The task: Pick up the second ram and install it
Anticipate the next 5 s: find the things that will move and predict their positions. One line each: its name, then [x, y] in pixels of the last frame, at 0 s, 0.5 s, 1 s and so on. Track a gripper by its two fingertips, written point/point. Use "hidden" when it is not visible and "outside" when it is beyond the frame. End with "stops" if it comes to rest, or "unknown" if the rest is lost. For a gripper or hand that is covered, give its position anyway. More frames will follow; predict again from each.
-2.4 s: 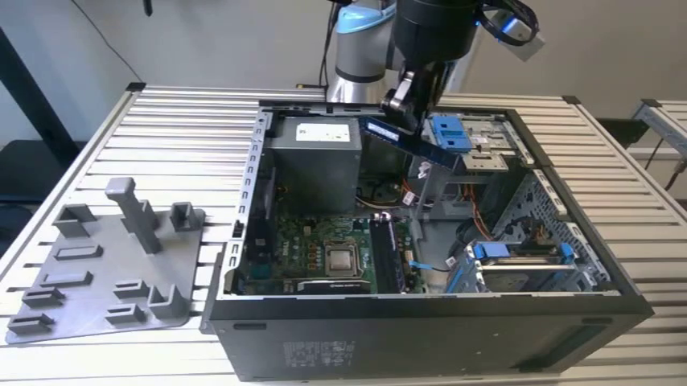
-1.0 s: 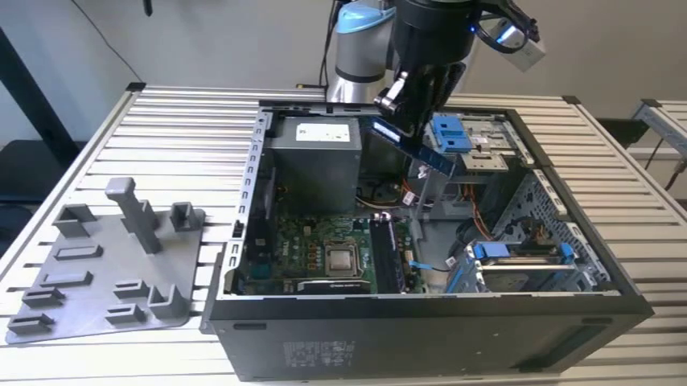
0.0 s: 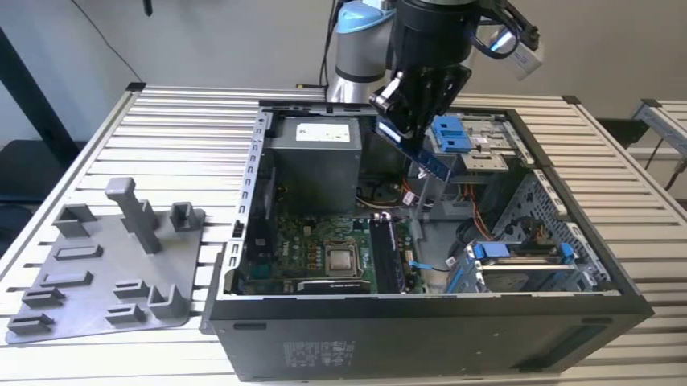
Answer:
black RAM stick: [413, 149] [413, 150] [413, 152] [413, 154] [413, 156] [412, 158] [412, 159] [411, 161] [411, 164] [410, 167] [408, 172]
gripper: [412, 146]/[410, 147] [412, 147]/[409, 148] [412, 148]/[409, 149] [412, 149]/[409, 150] [413, 151]/[410, 151] [412, 152]/[409, 153] [411, 153]/[408, 154] [411, 155]/[408, 155] [411, 157]/[407, 157] [410, 159]/[407, 159] [409, 163]/[406, 163]

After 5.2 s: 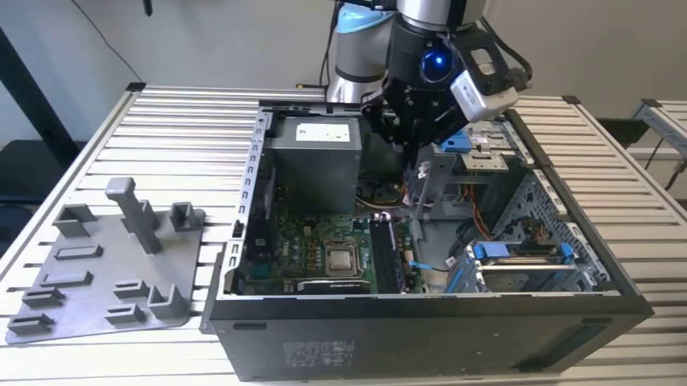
black RAM stick: [408, 174] [407, 178] [407, 182] [406, 186] [405, 192] [404, 198] [403, 204] [402, 210] [400, 218] [399, 227] [397, 233]
gripper: [408, 164]/[405, 164] [407, 167]/[404, 167] [407, 171]/[403, 171] [406, 176]/[402, 176] [404, 181]/[401, 181] [403, 186]/[400, 186] [403, 190]/[400, 190] [401, 197]/[398, 197] [400, 207]/[397, 207] [399, 218]/[396, 218] [398, 223]/[395, 224]

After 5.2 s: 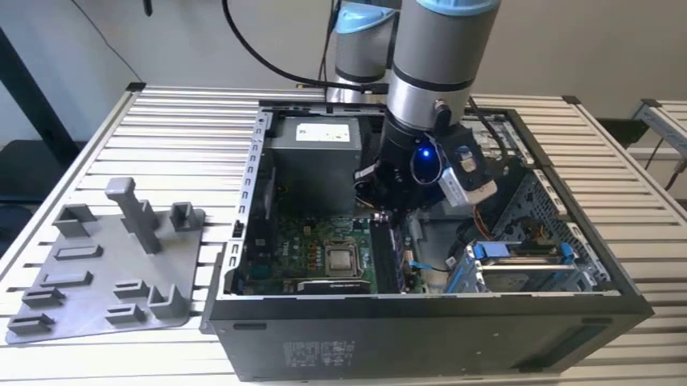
black RAM stick: [396, 235] [396, 237] [395, 241] [393, 245] [389, 249] [387, 252] [386, 255] stops
gripper: [398, 224]/[395, 224] [398, 226]/[395, 226] [396, 230]/[393, 230] [394, 234]/[391, 234] [390, 238]/[388, 238] [389, 242]/[386, 242] [387, 245]/[384, 245] stops

